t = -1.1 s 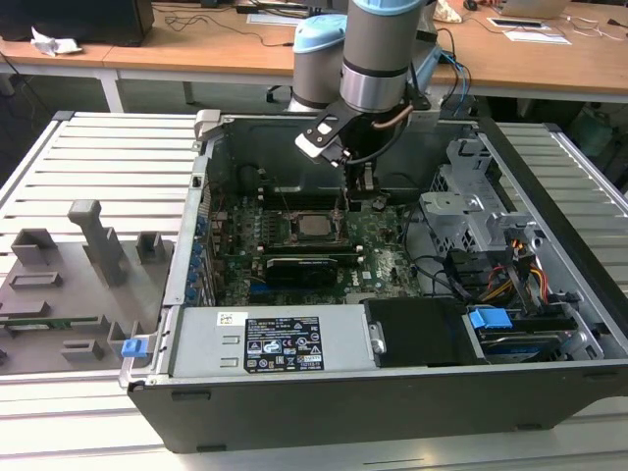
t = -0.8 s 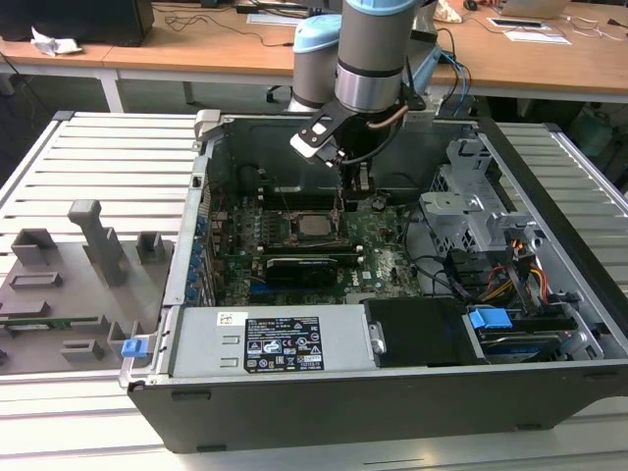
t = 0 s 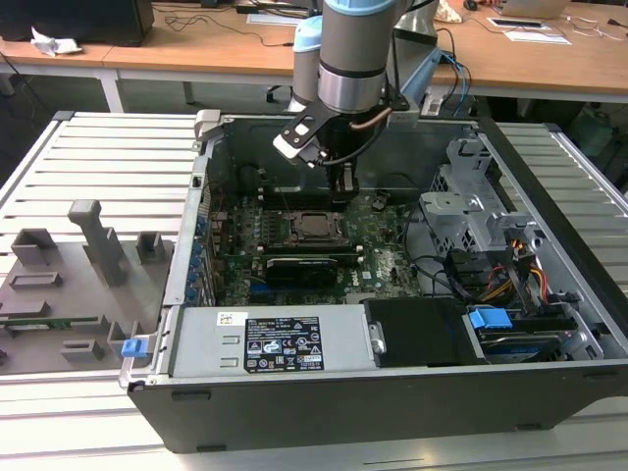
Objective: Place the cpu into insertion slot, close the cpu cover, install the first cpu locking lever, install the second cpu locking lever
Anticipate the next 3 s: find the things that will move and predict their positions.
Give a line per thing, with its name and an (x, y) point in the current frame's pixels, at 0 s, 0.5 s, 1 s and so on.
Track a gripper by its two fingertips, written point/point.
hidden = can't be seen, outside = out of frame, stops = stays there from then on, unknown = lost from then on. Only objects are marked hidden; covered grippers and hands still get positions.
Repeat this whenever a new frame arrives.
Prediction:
gripper: (333, 212)/(333, 212) (327, 212)/(327, 212) (323, 212)/(323, 212) (321, 212)/(321, 211) (320, 212)/(320, 211) (319, 211)/(319, 211) (321, 199)/(321, 198)

